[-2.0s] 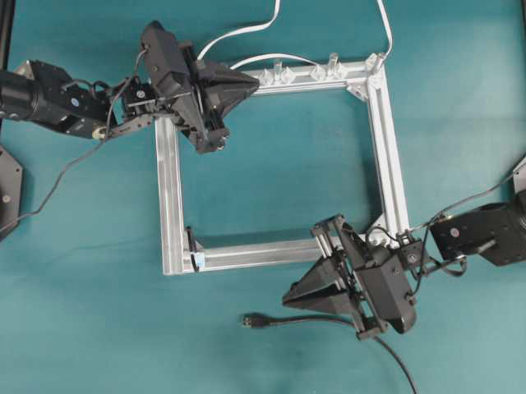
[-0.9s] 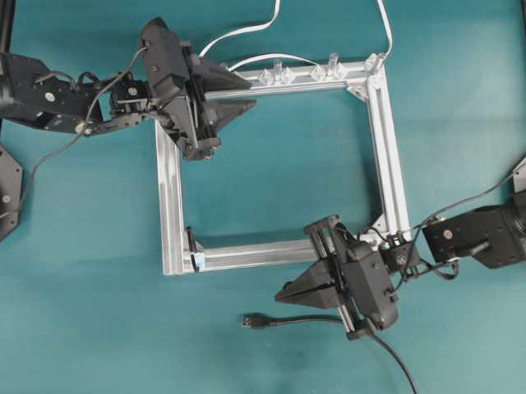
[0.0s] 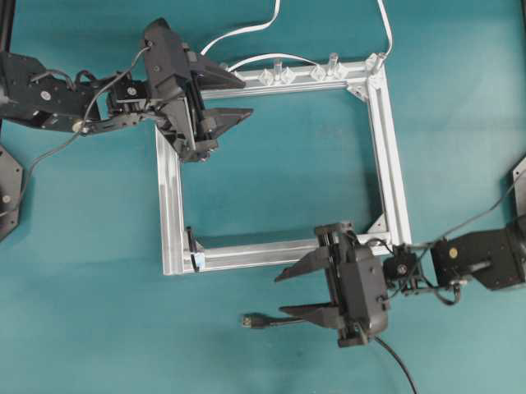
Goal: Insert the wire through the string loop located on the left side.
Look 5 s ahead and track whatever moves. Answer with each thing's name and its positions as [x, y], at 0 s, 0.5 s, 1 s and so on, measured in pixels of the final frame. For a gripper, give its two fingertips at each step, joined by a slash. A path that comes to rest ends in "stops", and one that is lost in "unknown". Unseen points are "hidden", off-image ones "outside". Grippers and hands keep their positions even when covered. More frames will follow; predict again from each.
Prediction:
black USB cable: [335, 321] [335, 321] [335, 321] [335, 321] [336, 323] [337, 324] [342, 319] [352, 309] [361, 299] [365, 288] [368, 276]
robot's left gripper: [242, 78]/[255, 117] [242, 78]/[254, 117] [243, 79]/[255, 118] [240, 86]/[252, 126] [240, 87]/[251, 126] [240, 87]/[251, 126] [234, 84]/[246, 124] [225, 91]/[235, 133] [225, 108]/[233, 151] [217, 113]/[225, 155] [218, 121]/[223, 164]
robot's right gripper: [284, 316]/[278, 278] [269, 331]/[268, 293] [268, 334]/[267, 298] [273, 335]/[271, 299] [280, 336]/[278, 304] [280, 328]/[280, 320] [280, 329]/[280, 320] [285, 332]/[284, 323] [279, 306]/[277, 297] [281, 301]/[279, 292] [278, 276]/[277, 267]

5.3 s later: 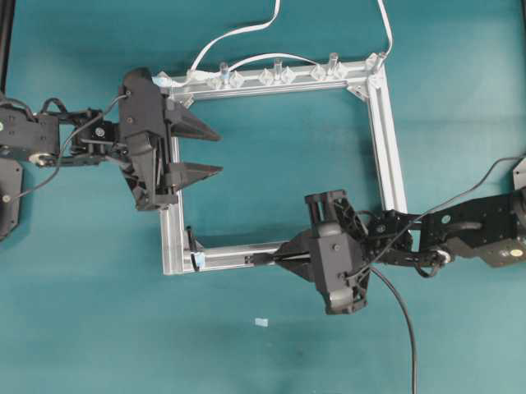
black USB cable: [370, 269] [373, 264] [374, 262] [374, 261] [374, 261] [374, 261] [374, 261] [374, 261] [362, 259] [341, 259] [327, 259]
robot's left gripper: [217, 134]/[221, 177] [217, 140]/[221, 183] [217, 141]/[220, 184] [217, 141]/[220, 184] [208, 142]/[211, 185] [167, 159]/[166, 204] [147, 198]/[140, 242] [143, 209]/[137, 252] stops
robot's right gripper: [277, 264]/[276, 255] [276, 256]/[275, 247] [275, 250]/[274, 241] [275, 251]/[274, 242] [275, 251]/[274, 242] [275, 251]/[274, 242] [275, 250]/[274, 241] [275, 250]/[274, 242] [263, 248]/[263, 240] [238, 256]/[237, 247] [221, 254]/[220, 245]

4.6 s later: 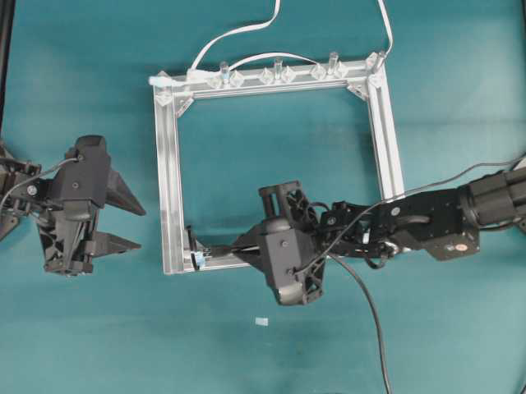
black USB cable: [335, 259] [325, 259] [314, 259] [308, 261] stops
robot's left gripper: [143, 209]/[137, 252] [142, 209]/[137, 252] [143, 209]/[137, 252] [143, 209]/[137, 252] [146, 214]/[140, 258] [181, 226]/[176, 280] [184, 228]/[182, 281] [184, 242]/[183, 267] [184, 246]/[184, 263] stops
robot's right gripper: [233, 256]/[232, 248] [218, 254]/[217, 245] [208, 255]/[207, 247] [200, 259]/[199, 250] [199, 259]/[198, 250] [199, 259]/[198, 251] [199, 260]/[198, 251] [199, 260]/[198, 251] [200, 258]/[199, 249] [205, 263]/[204, 255] [211, 288]/[204, 235]

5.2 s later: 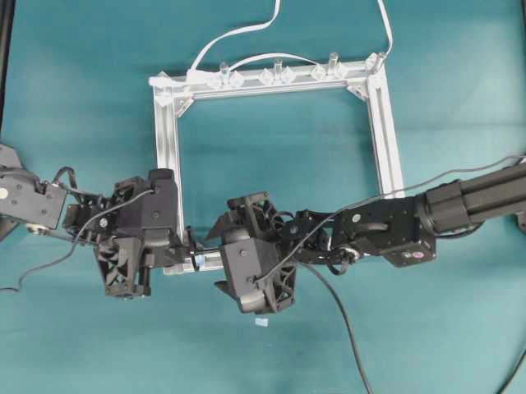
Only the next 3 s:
black USB cable: [304, 265] [302, 286] [299, 321] [298, 324] stops
robot's left gripper: [181, 246]/[181, 262] [145, 241]/[144, 257] [110, 240]/[109, 256] [107, 241]/[106, 257] [105, 227]/[101, 270] [108, 226]/[103, 271] [112, 214]/[107, 259]
robot's right gripper: [212, 291]/[204, 237] [213, 291]/[205, 238] [214, 291]/[206, 238] [214, 291]/[206, 238] [214, 291]/[206, 238] [214, 288]/[207, 235] [219, 260]/[215, 204]

